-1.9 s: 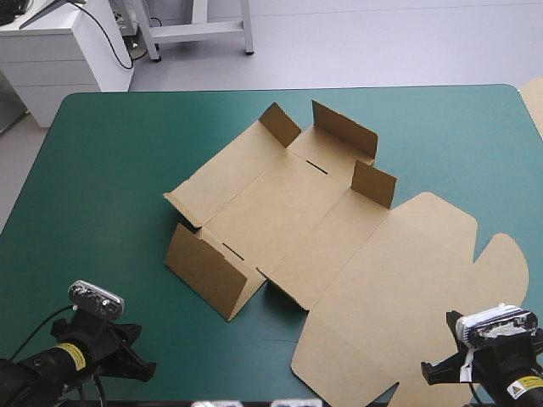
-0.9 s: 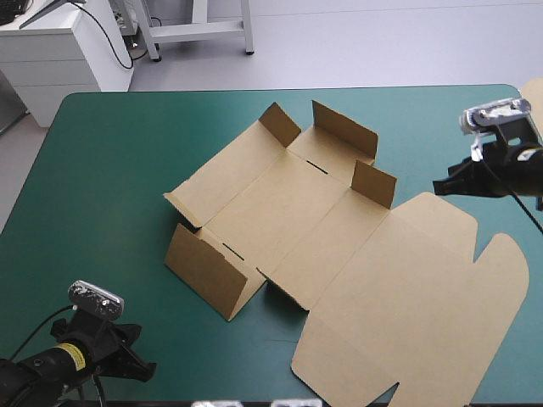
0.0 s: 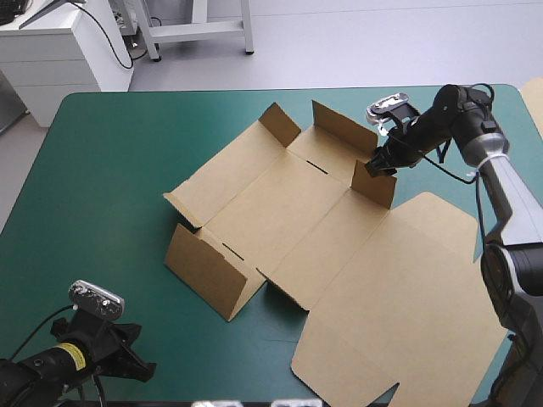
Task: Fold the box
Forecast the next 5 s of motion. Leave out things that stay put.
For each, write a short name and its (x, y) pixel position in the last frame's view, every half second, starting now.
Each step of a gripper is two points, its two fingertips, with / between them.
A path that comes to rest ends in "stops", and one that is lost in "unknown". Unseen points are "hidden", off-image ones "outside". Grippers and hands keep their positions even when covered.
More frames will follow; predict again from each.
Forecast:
brown cardboard box: (349, 258) (349, 258) (343, 256) (311, 251) (299, 260) (297, 266) stops
right gripper: (370, 173)/(389, 169) (370, 182)/(381, 177) (368, 186)/(373, 181) (335, 171)/(338, 166) (301, 178)/(302, 172) (291, 180)/(292, 174) (289, 173)/(289, 165) (309, 161)/(313, 148) (345, 156)/(357, 140) (386, 174)/(406, 154) (412, 242)/(434, 218)

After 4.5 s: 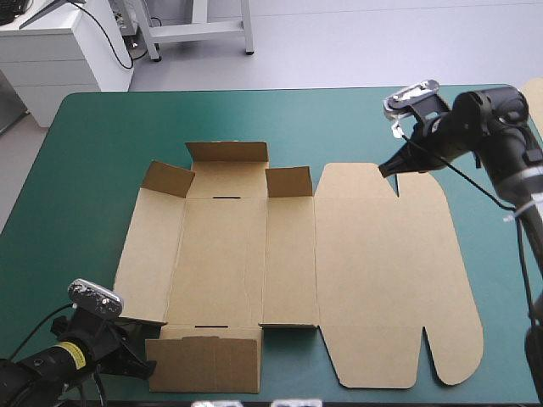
left gripper: (139, 348)/(134, 340) (138, 346)/(133, 338) (130, 336)/(125, 327) (124, 293)/(119, 284) (151, 246)/(146, 238) (143, 225)/(138, 218) (115, 225)/(108, 221) (98, 229)/(90, 227) (124, 244)/(115, 247) (150, 259)/(140, 267) (157, 266)/(152, 273)
right gripper: (385, 170)/(405, 151) (411, 239)/(432, 214) (429, 281)/(452, 253) stops

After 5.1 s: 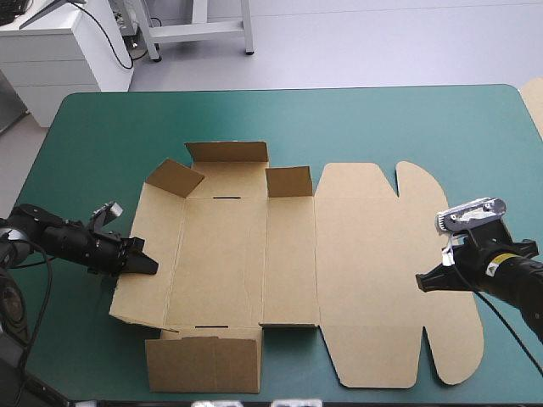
brown cardboard box: (297, 268) (298, 267) (308, 254) (312, 248) (306, 268) (300, 280) (291, 282) (283, 275) (286, 268) (284, 274) (283, 277)
left gripper: (158, 267)/(154, 273) (163, 263)/(159, 268) (176, 206)/(173, 206) (210, 162)/(207, 158) (249, 156)/(248, 151) (264, 164)/(263, 158) (262, 173)/(261, 167) (248, 167)/(246, 161) (250, 162)/(248, 156) (254, 171)/(253, 164) (256, 176)/(255, 168)
right gripper: (428, 281)/(451, 253) (428, 280)/(451, 252) (428, 272)/(452, 245) (431, 258)/(454, 228) (433, 253)/(455, 220) (433, 251)/(455, 219) (432, 247)/(454, 215) (430, 238)/(452, 207) (419, 191)/(441, 166) (398, 156)/(420, 139) (380, 148)/(400, 137)

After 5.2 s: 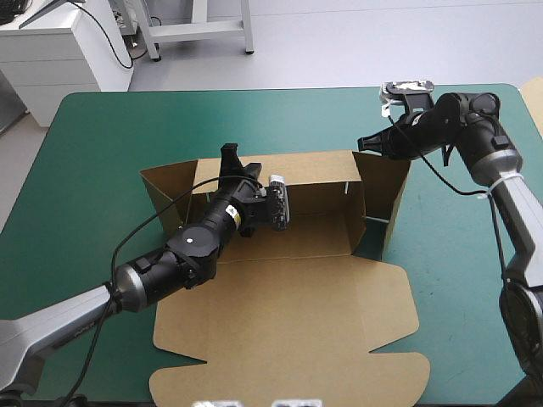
brown cardboard box: (283, 277) (282, 278) (281, 279) (280, 279) (280, 280) (280, 281) (279, 281) (280, 279) (288, 280) (296, 281) (299, 281)
left gripper: (256, 176)/(255, 169) (256, 176)/(255, 169) (256, 176)/(255, 169) (256, 176)/(255, 169) (256, 176)/(255, 169) (257, 178)/(256, 170) (255, 180)/(254, 172) (257, 195)/(254, 173) (265, 239)/(261, 198) (265, 281)/(263, 233) (221, 243)/(218, 204)
right gripper: (372, 155)/(391, 145) (370, 181)/(386, 169) (368, 212)/(381, 194) (370, 237)/(374, 212) (367, 241)/(362, 223) (353, 235)/(348, 227) (340, 223)/(340, 214) (338, 209)/(345, 199) stops

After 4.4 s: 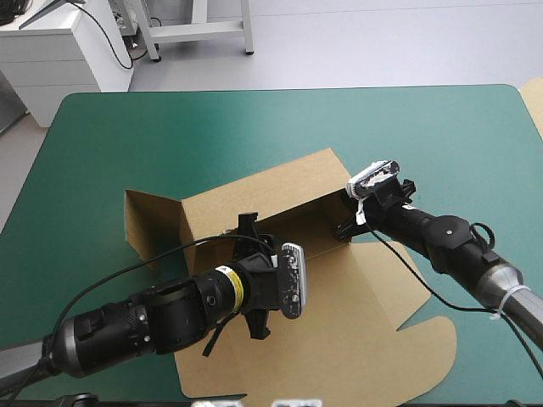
brown cardboard box: (295, 281) (299, 281) (303, 281) (309, 281) (322, 279) (333, 275) (328, 261) (319, 260) (319, 260) (322, 257) (335, 241)
left gripper: (270, 286)/(268, 237) (226, 248)/(223, 208) (183, 210)/(178, 178) (150, 182)/(145, 157) (150, 183)/(145, 158) (150, 184)/(145, 159) (150, 185)/(144, 160) (148, 184)/(143, 159) (148, 184)/(143, 159) (147, 187)/(142, 162) (146, 199)/(140, 181)
right gripper: (338, 208)/(344, 199) (339, 206)/(346, 198) (340, 205)/(347, 196) (345, 202)/(351, 194) (358, 197)/(366, 191) (369, 189)/(377, 185) (353, 164)/(365, 162) (346, 170)/(365, 172) (350, 171)/(367, 175) (356, 176)/(364, 175) (368, 144)/(376, 143)

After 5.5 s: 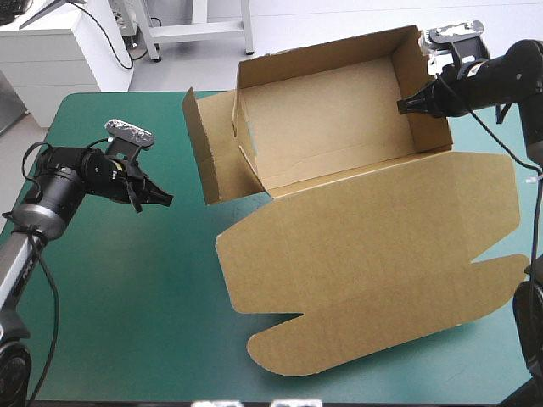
brown cardboard box: (356, 196) (359, 194) (361, 193) (356, 195) (350, 197) (338, 193) (330, 185) (311, 182) (312, 183) (312, 221) (305, 248)
left gripper: (157, 198)/(151, 186) (198, 185)/(195, 179) (227, 165)/(226, 160) (238, 145)/(236, 140) (240, 139)/(238, 133) (243, 135)/(241, 129) (251, 130)/(251, 122) (238, 124)/(236, 111) (223, 119)/(214, 120) (230, 147)/(222, 148) (227, 168)/(220, 169)
right gripper: (413, 107)/(422, 105) (417, 106)/(425, 104) (418, 105)/(427, 103) (408, 107)/(417, 105) (394, 110)/(403, 108) (386, 110)/(394, 108) (383, 106)/(391, 105) (367, 102)/(376, 101) (366, 104)/(375, 103) (362, 135)/(370, 134) (352, 161)/(360, 160)

